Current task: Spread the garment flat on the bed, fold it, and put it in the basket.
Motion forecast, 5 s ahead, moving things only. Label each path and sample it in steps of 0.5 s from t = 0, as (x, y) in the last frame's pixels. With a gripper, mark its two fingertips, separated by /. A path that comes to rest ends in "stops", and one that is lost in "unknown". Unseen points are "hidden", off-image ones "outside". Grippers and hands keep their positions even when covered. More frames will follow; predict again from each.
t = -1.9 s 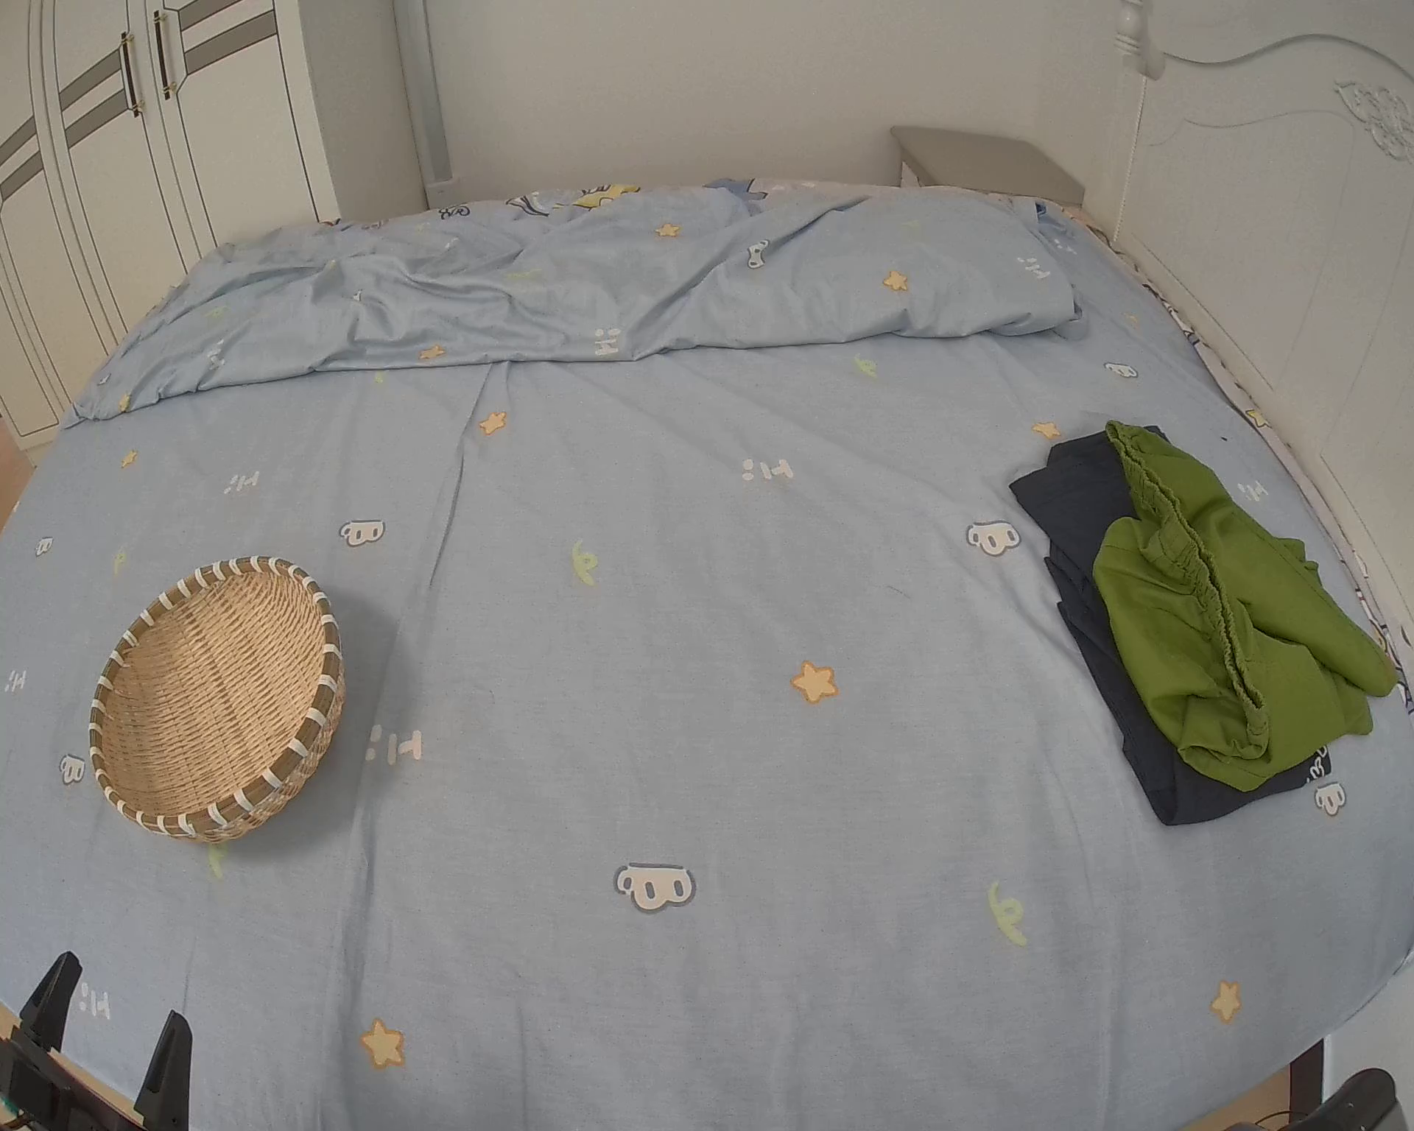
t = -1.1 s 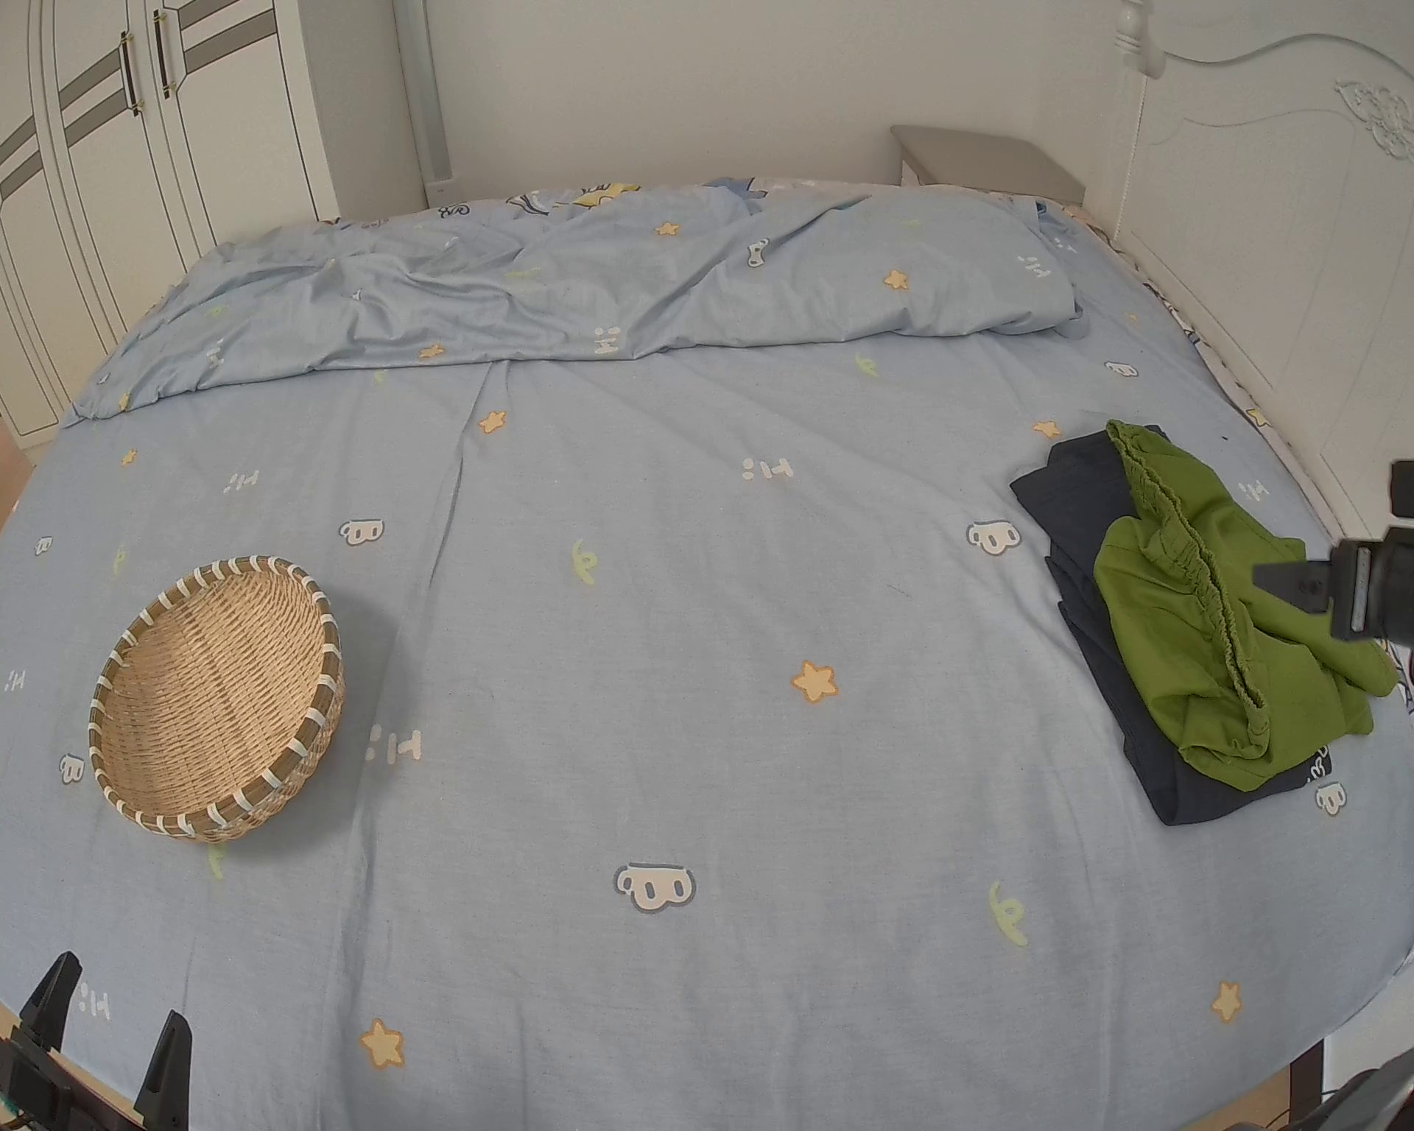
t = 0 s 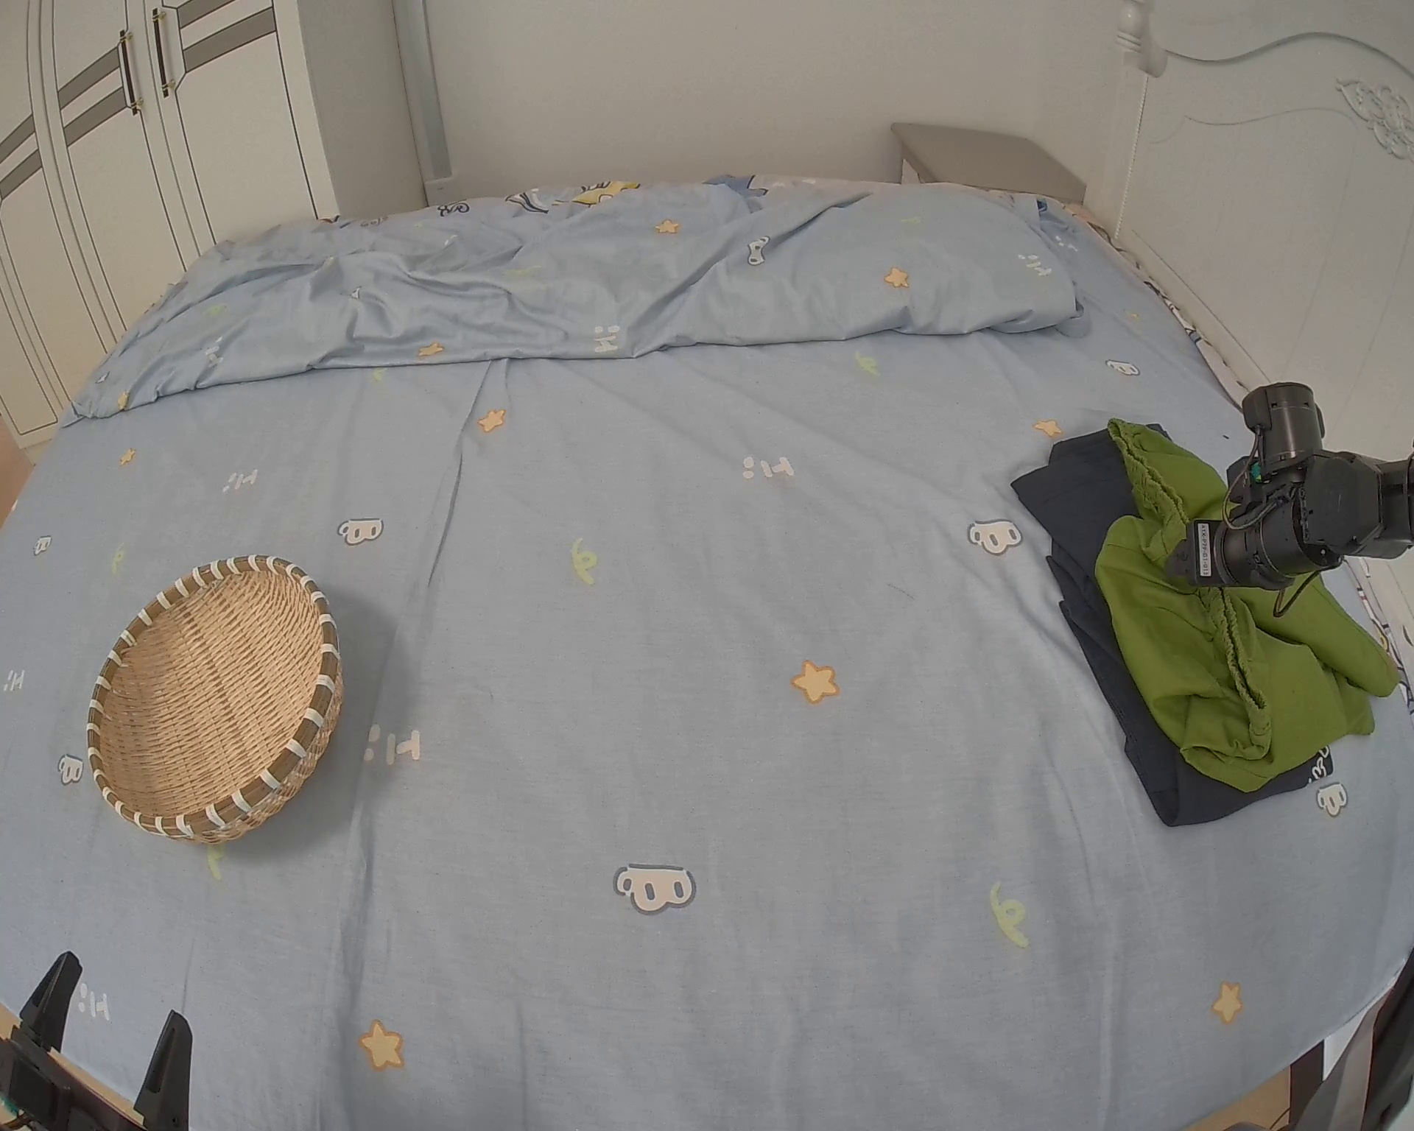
green drawstring shorts: (1228, 621) (1228, 619) (1222, 632) (1088, 687) (853, 778) (791, 795) stops
robot's left gripper: (69, 949)/(171, 1010) (69, 949)/(171, 1010) (69, 949)/(171, 1010) (69, 949)/(171, 1010) (69, 949)/(172, 1010) (71, 949)/(172, 1011) (10, 888)/(91, 959) (190, 848)/(264, 897) (408, 919)/(471, 962) (462, 954)/(518, 981) (504, 935)/(558, 940)
robot's right gripper: (1164, 572)/(1227, 571) (1182, 574)/(1192, 574) (1104, 538)/(1115, 541) (864, 522)/(880, 528) (565, 571)/(586, 575) (450, 640)/(624, 660) (541, 619)/(713, 651) (818, 573)/(941, 624) (1030, 577)/(1098, 627) (1090, 587)/(1142, 634) (1097, 581)/(1148, 629)

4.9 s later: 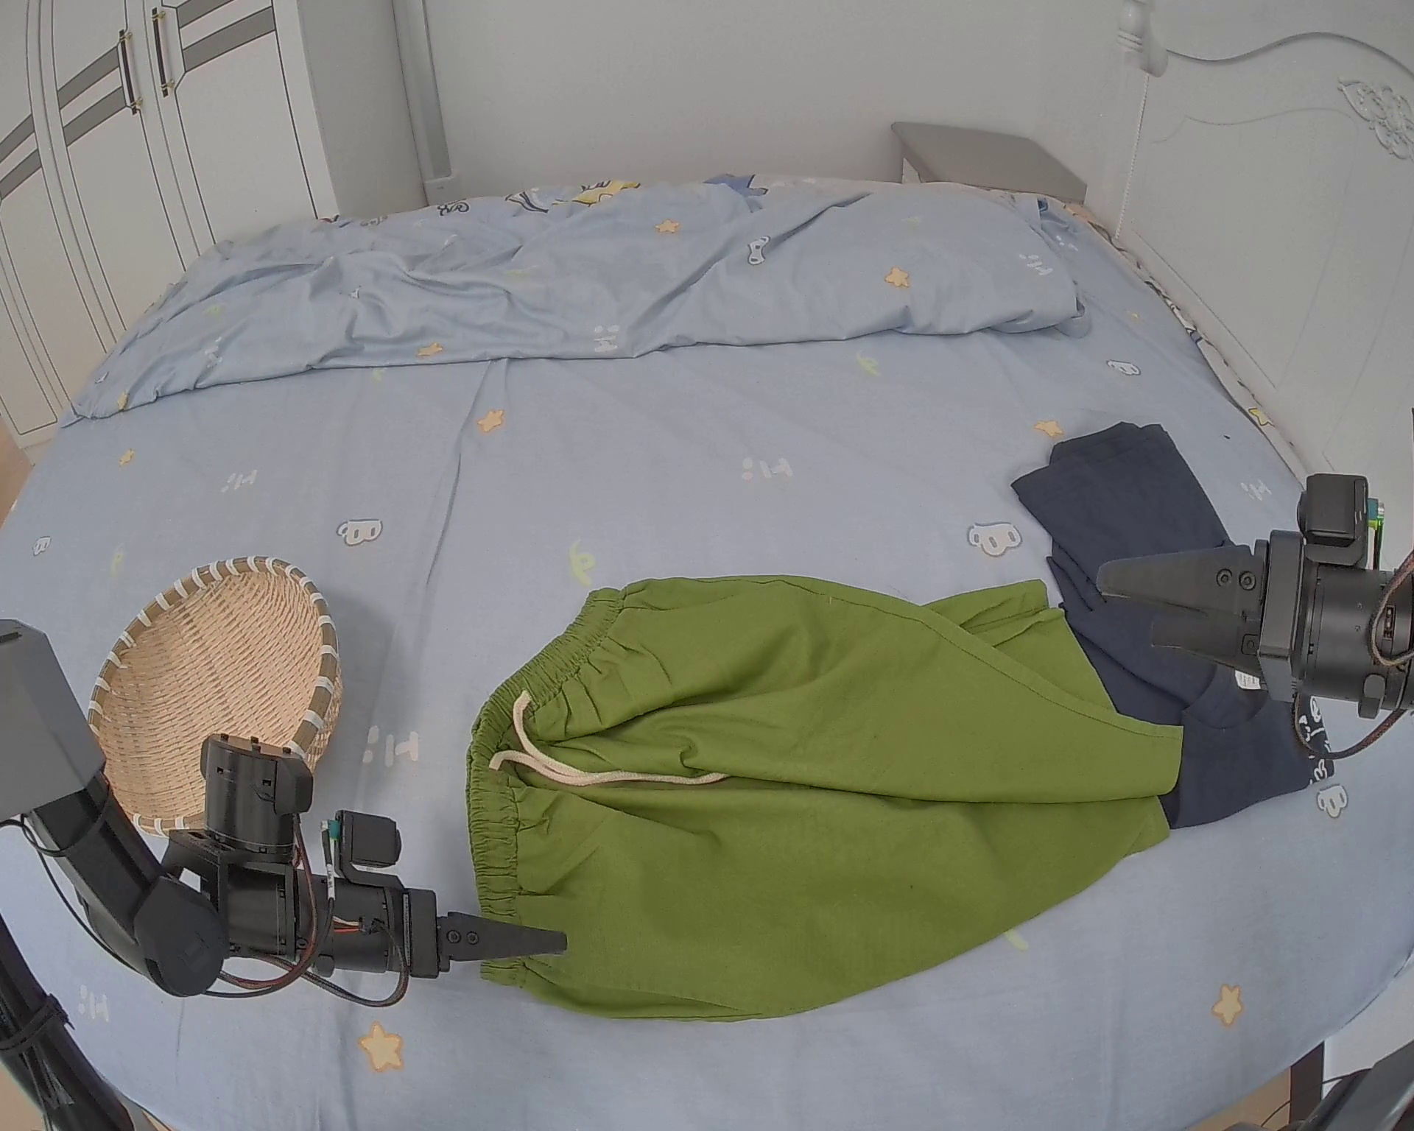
green drawstring shorts: (791, 795) (791, 795) (775, 789) (751, 797) (736, 802) (736, 802) (736, 802) (736, 802) (736, 802) (741, 828) (741, 869)
robot's left gripper: (498, 927)/(553, 933) (514, 953)/(546, 955) (485, 940)/(488, 938) (393, 922)/(393, 919) (388, 923)/(389, 920) (393, 924)/(393, 921) (395, 922)/(396, 920) (395, 921)/(395, 919) (394, 920)/(394, 918) (391, 957)/(392, 952) (366, 992)/(369, 990)
robot's right gripper: (1095, 583)/(1147, 631) (1098, 578)/(1149, 627) (1096, 595)/(1148, 642) (1091, 793)/(1149, 805) (1084, 870)/(1135, 873) (1064, 878)/(1107, 887) (1043, 882)/(1077, 895) (1046, 877)/(1067, 899) (1066, 880)/(1068, 882) (1088, 914)/(1090, 916) (1115, 959)/(1117, 962)

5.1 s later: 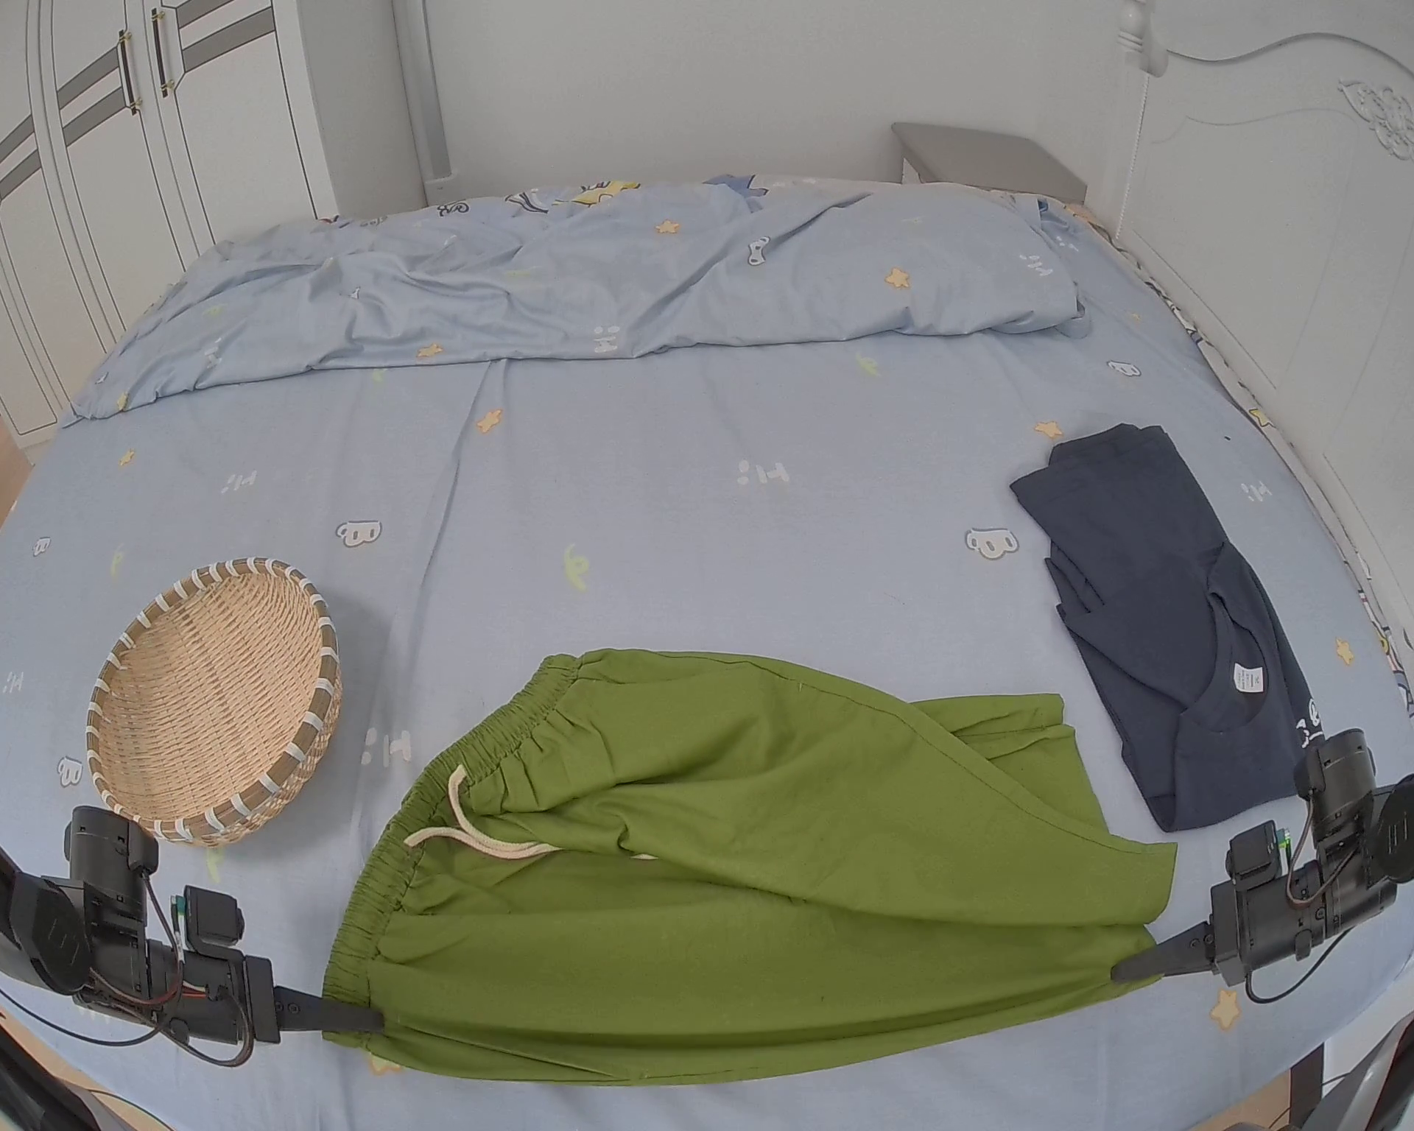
green drawstring shorts: (740, 877) (741, 898) (742, 919) stops
robot's left gripper: (363, 1009)/(367, 1008) (360, 1052)/(366, 1052) (374, 1089)/(379, 1089) (354, 1088)/(403, 1088) (316, 1052)/(365, 1037) (247, 787)/(300, 758) (405, 696)/(473, 644) (494, 752)/(567, 708) (527, 743)/(581, 709) (544, 725)/(551, 720) (524, 695)/(531, 690)
robot's right gripper: (1115, 971)/(1117, 972) (1102, 1038)/(1106, 1038) (1092, 1041)/(1097, 1040) (1066, 1052)/(1113, 1044) (1093, 1016)/(1139, 1008) (1149, 910)/(1193, 909) (1189, 754)/(1230, 762) (1165, 778)/(1207, 780) (1154, 793)/(1197, 792) (1152, 826)/(1194, 825) (1150, 916)/(1193, 913)

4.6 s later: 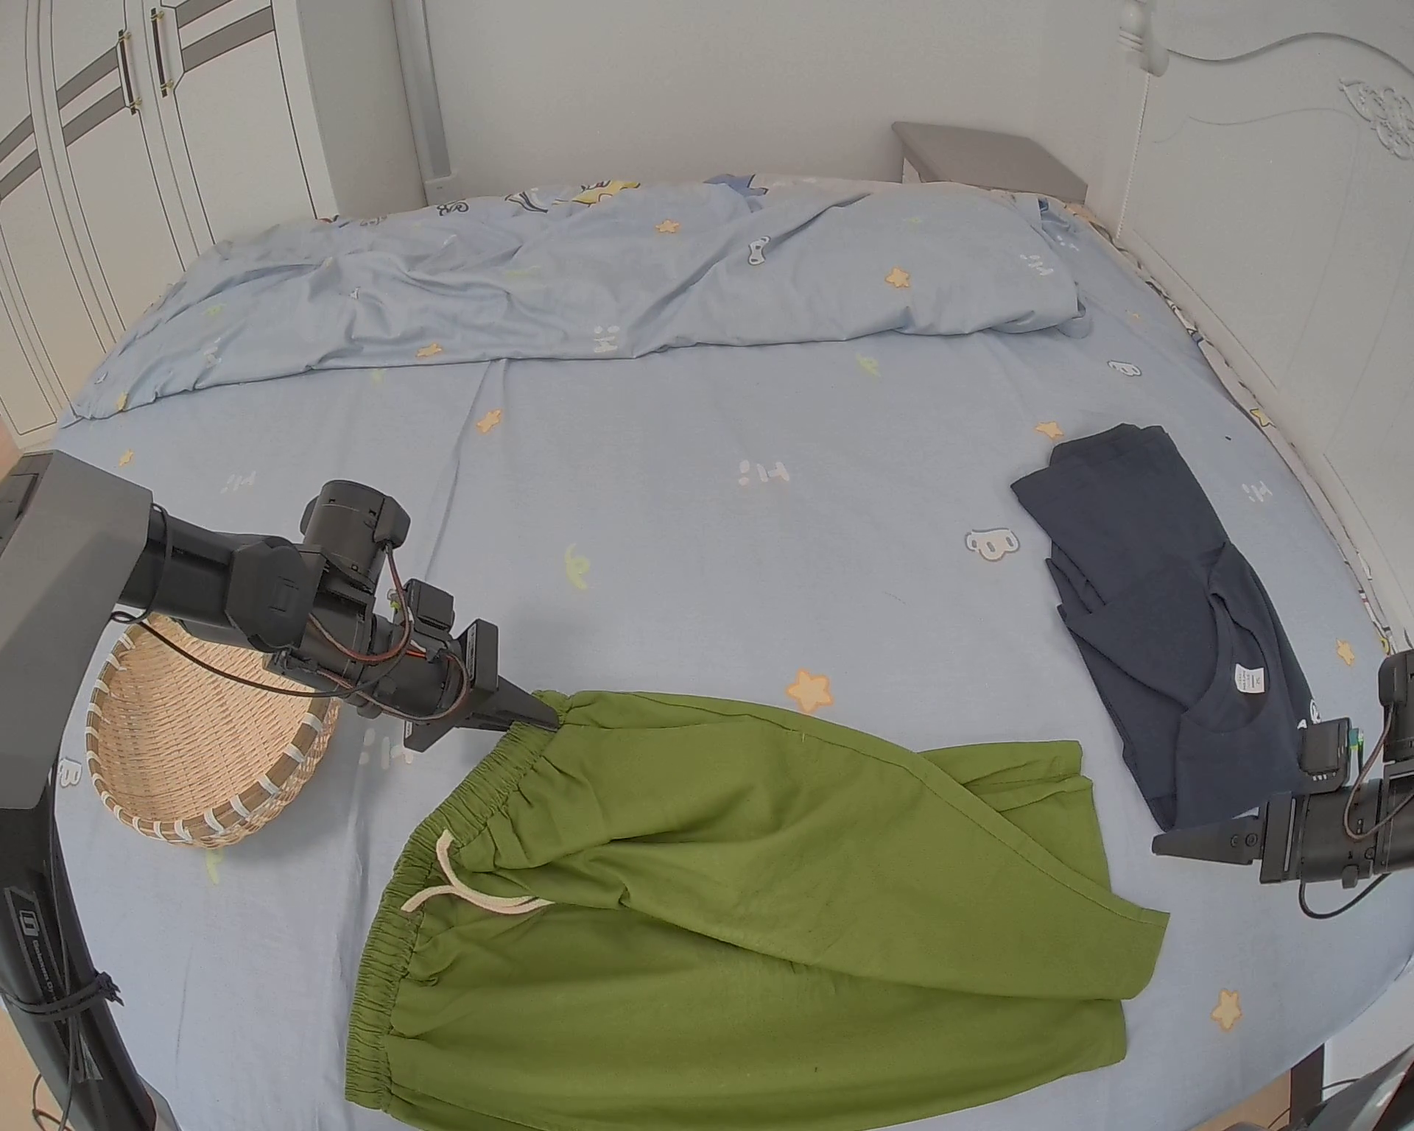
green drawstring shorts: (740, 923) (737, 920) (734, 917) (731, 913) (729, 906) (727, 898) (736, 853) (747, 797) (734, 795) stops
robot's left gripper: (539, 717)/(546, 712) (523, 694)/(530, 689) (521, 691)/(528, 685) (520, 692)/(527, 687) (520, 694)/(527, 688) (495, 672)/(502, 667) (449, 634)/(455, 628) (397, 598)/(402, 593) (388, 584)/(393, 579) (394, 587)/(399, 583) (396, 585)/(405, 578)
robot's right gripper: (1151, 846)/(1194, 845) (1147, 922)/(1191, 919) (1128, 929)/(1172, 932) (1098, 924)/(1142, 926) (1117, 925)/(1120, 925) (1130, 840)/(1133, 841) (1141, 560)/(1144, 563) (1063, 449)/(1066, 452) (993, 424)/(996, 426) (993, 450)/(997, 452) (970, 471)/(984, 477)

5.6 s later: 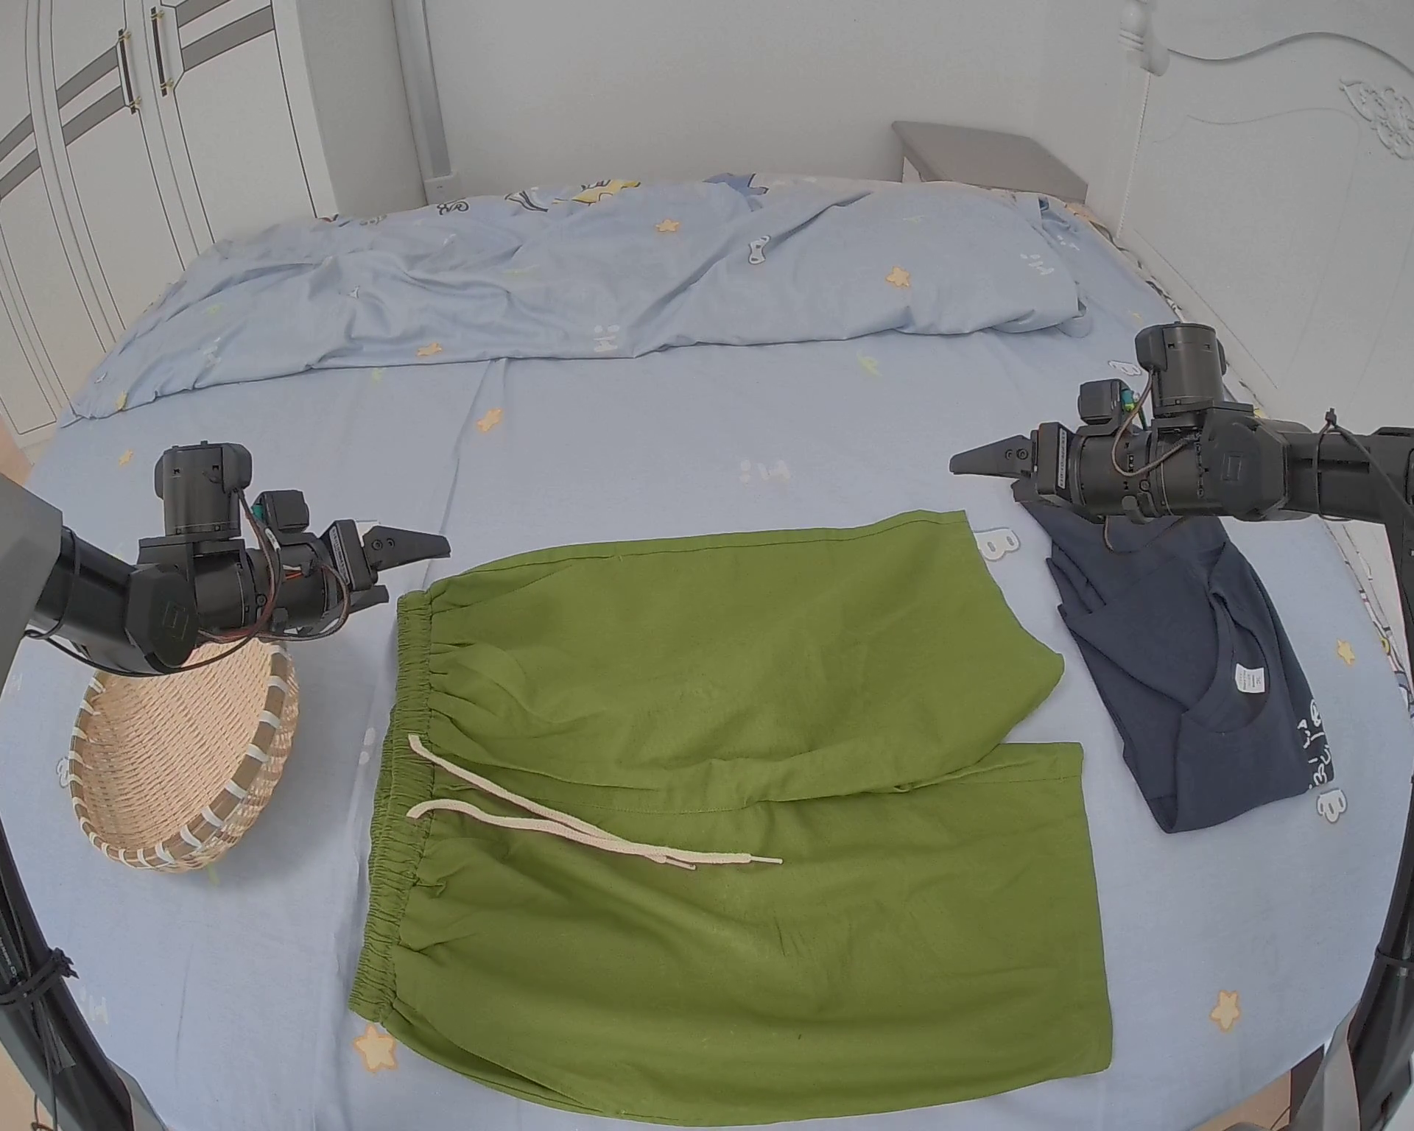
robot's left gripper: (380, 586)/(437, 542) (373, 629)/(433, 583) (339, 929)/(394, 896) (340, 1019)/(396, 1005) (363, 1000)/(419, 985) (365, 1014)/(421, 996) (365, 1015)/(422, 997) (391, 995)/(404, 989) (369, 990)/(373, 987) (357, 1014)/(362, 1013) (356, 1013)/(361, 1013)
robot's right gripper: (949, 471)/(1009, 496) (1012, 599)/(1073, 624) (1049, 830)/(1108, 828) (1053, 901)/(1110, 880) (1056, 899)/(1112, 877) (1054, 899)/(1111, 878) (1053, 903)/(1109, 881) (1052, 904)/(1109, 883) (1053, 936)/(1110, 914) (1047, 1044)/(1107, 1012) (1017, 1066)/(1077, 1032)

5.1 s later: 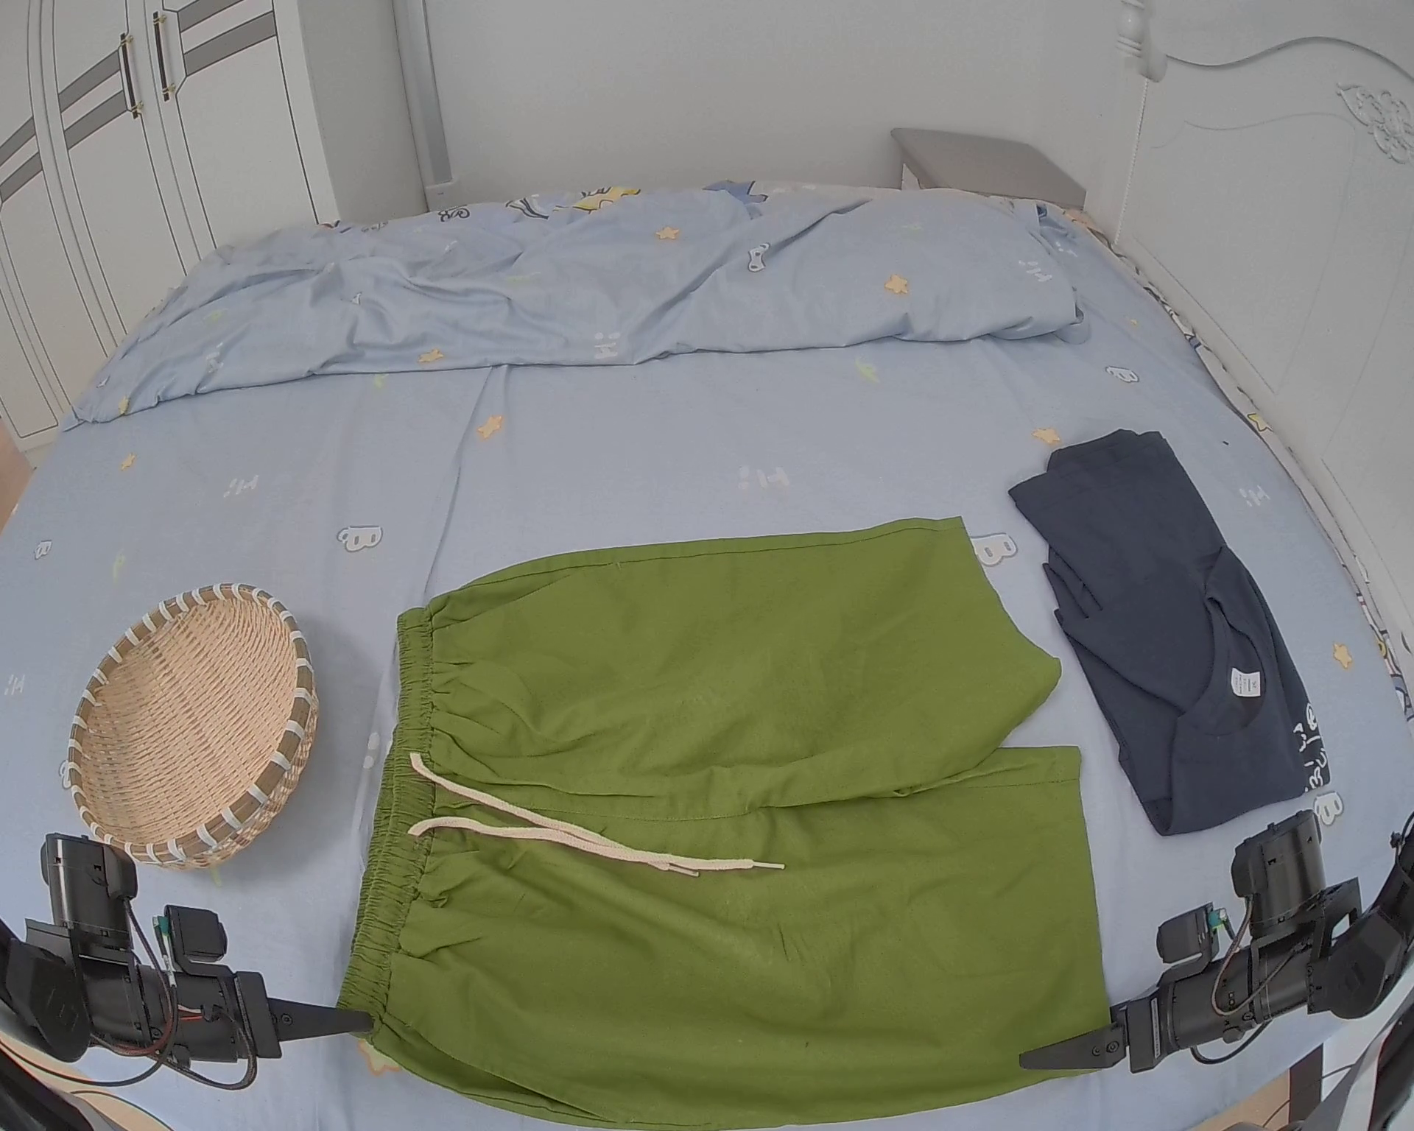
green drawstring shorts: (729, 828) (729, 831) (730, 833) (732, 833) (734, 834) (734, 799) (731, 718) (729, 666) (736, 652) stops
robot's left gripper: (357, 1013)/(361, 1013) (358, 1015)/(362, 1014) (360, 1019)/(364, 1018) (360, 1019)/(364, 1018) (361, 1030)/(365, 1028) (340, 953)/(343, 948) (316, 717)/(319, 710) (341, 589)/(345, 580) (350, 597)/(354, 588) (359, 577)/(363, 569) (364, 582)/(368, 575)
robot's right gripper: (1011, 1073)/(1068, 1040) (1015, 1089)/(1069, 1062) (1025, 1096)/(1078, 1072) (1058, 1076)/(1064, 1073) (1074, 1080)/(1079, 1078) (1108, 984)/(1113, 982) (1137, 696)/(1141, 696) (1065, 490)/(1070, 493) (1035, 470)/(1040, 472) (1018, 426)/(1023, 428) (985, 476)/(990, 478)

